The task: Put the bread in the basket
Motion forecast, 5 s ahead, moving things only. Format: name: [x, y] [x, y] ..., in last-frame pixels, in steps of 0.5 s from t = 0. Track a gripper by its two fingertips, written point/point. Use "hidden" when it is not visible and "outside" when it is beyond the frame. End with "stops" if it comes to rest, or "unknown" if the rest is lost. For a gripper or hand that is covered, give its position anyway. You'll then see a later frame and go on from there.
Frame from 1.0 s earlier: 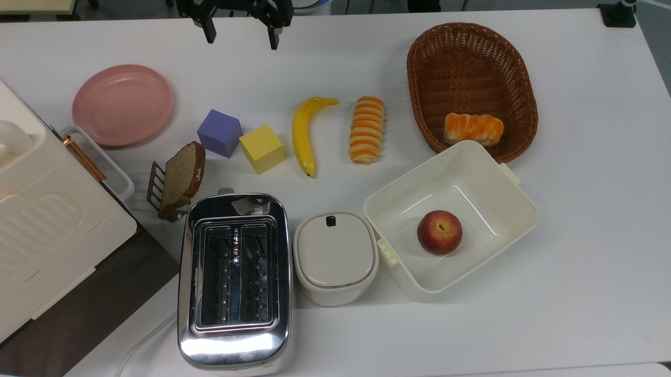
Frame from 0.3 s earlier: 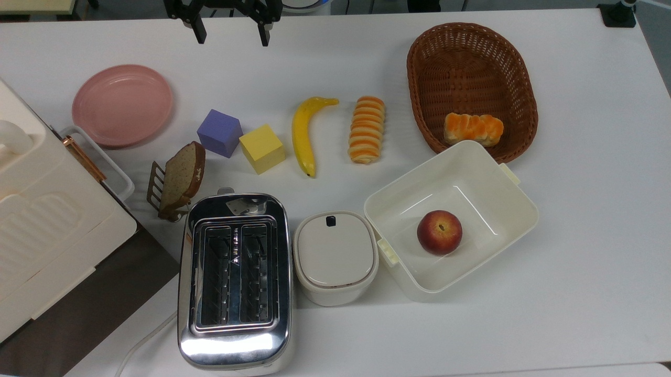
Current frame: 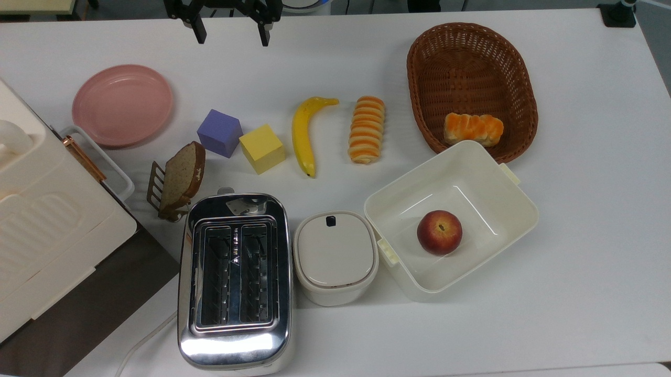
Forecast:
gripper: [205, 40]/[263, 43] [210, 36]/[266, 38] [215, 39]/[272, 40] [234, 48]/[289, 47] [301, 85]/[350, 84] [310, 104]/[358, 108] [325, 113]/[370, 117] [324, 114]/[367, 118] [327, 126]/[370, 129] [340, 124]/[383, 126] [350, 127]/[392, 127]

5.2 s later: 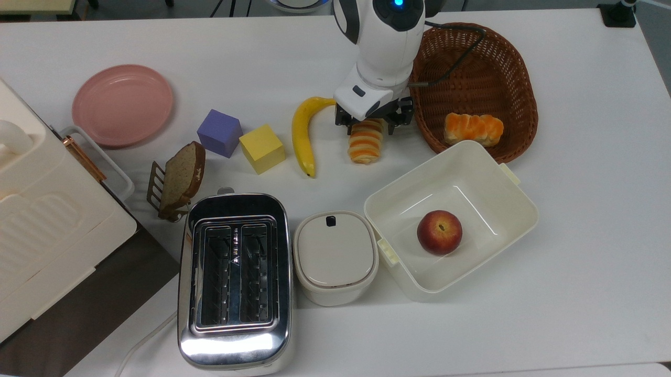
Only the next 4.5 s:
striped long bread roll: [367, 130] [368, 132] [362, 124] [371, 106] [408, 91] [440, 66] [449, 72] [461, 87] stops
gripper: [350, 130]/[390, 130] [363, 137]/[374, 137] [356, 137]/[363, 137] [367, 114]/[374, 114] [407, 98]/[414, 97] [442, 73]/[449, 71] [448, 73]/[458, 70] [436, 72]/[475, 61] [355, 66]/[406, 68] [208, 37]/[264, 54]

